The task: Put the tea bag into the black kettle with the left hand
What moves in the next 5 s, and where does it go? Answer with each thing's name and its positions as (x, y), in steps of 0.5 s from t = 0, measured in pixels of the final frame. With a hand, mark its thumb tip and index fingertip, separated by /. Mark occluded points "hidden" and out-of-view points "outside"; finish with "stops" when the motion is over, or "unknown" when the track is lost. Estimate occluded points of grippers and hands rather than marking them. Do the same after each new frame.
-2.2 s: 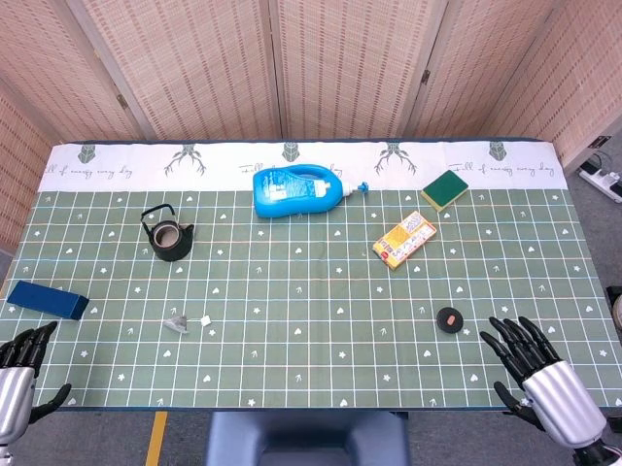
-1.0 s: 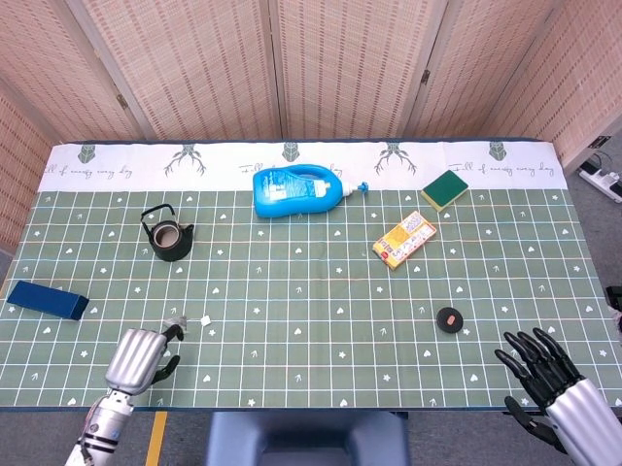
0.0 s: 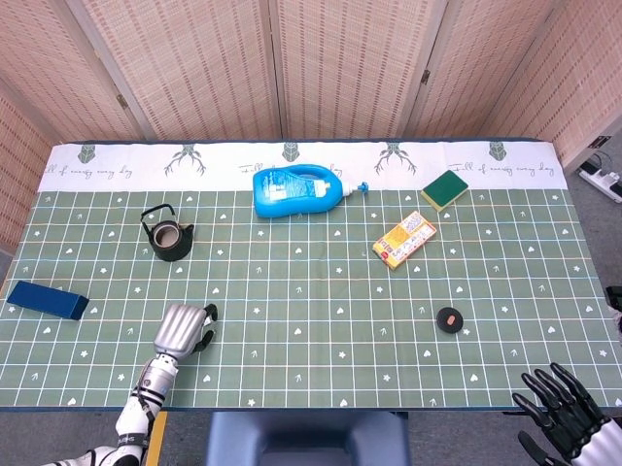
grey tea bag: hidden hidden hidden hidden hidden hidden hidden (174, 327) (220, 273) (177, 296) (210, 249)
left robot hand: (212, 331)/(214, 319) (208, 329)/(210, 318) (205, 328)/(208, 317) (204, 326)/(206, 317) (202, 325)/(200, 319) (200, 322)/(198, 317) (201, 314)/(199, 308) (198, 286)/(195, 281) (191, 265)/(188, 259) (188, 249)/(185, 244) (186, 231)/(182, 225)
right robot hand: (520, 433)/(513, 395) (519, 435)/(511, 397) (516, 434)/(507, 396) (519, 437)/(512, 399) (517, 436)/(509, 399) (515, 435)/(507, 398) (517, 435)/(508, 398) (517, 434)/(508, 396) (514, 432)/(504, 393) (515, 421)/(505, 380) (515, 396)/(507, 347)

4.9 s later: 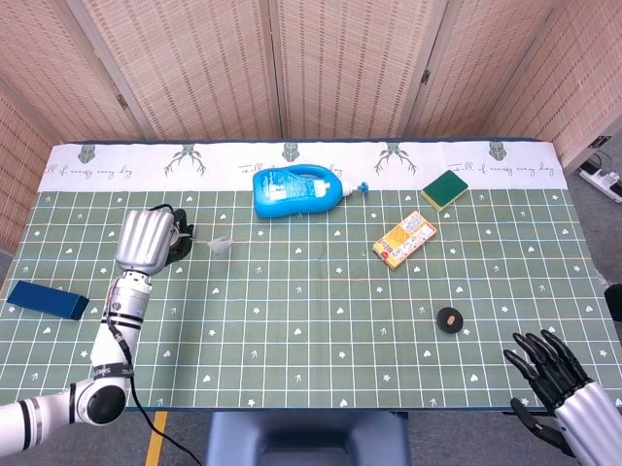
grey tea bag: (220, 246) (184, 250) (202, 214) (173, 226) (176, 220) (170, 226) (164, 234) stops
left robot hand: (188, 237)/(184, 231) (179, 209)/(176, 203) (166, 191)/(164, 185) (155, 190)/(152, 184) (141, 194)/(138, 188) (142, 212)/(139, 206) (158, 242)/(155, 236) (181, 277)/(180, 267) (173, 281)/(174, 250) (161, 293)/(163, 234) (149, 286)/(157, 228)
right robot hand: (513, 400)/(504, 351) (520, 380)/(516, 327) (524, 357)/(525, 301) (526, 349)/(527, 293) (528, 346)/(530, 290) (526, 349)/(528, 293) (524, 356)/(524, 301) (521, 365)/(520, 311) (514, 373)/(510, 322) (513, 371)/(509, 318) (514, 366)/(510, 313)

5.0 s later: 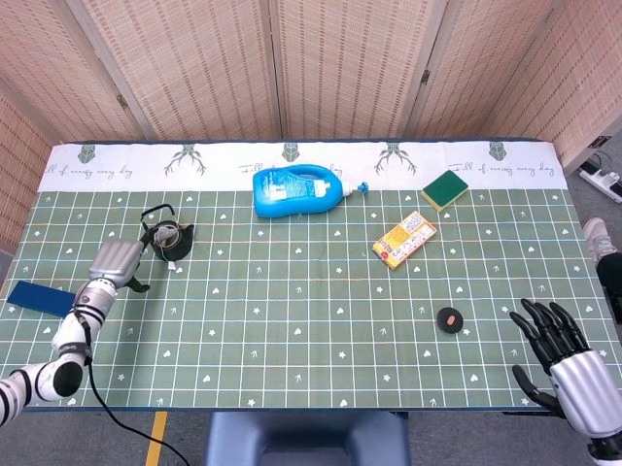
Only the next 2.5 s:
left robot hand: (149, 286)/(157, 228) (150, 285)/(160, 230) (153, 288)/(164, 232) (156, 287)/(168, 232) (156, 281)/(164, 224) (151, 277)/(155, 215)
right robot hand: (514, 366)/(510, 313) (518, 362)/(516, 308) (520, 360)/(519, 305) (522, 357)/(521, 303) (519, 357)/(517, 302) (517, 357)/(513, 303)

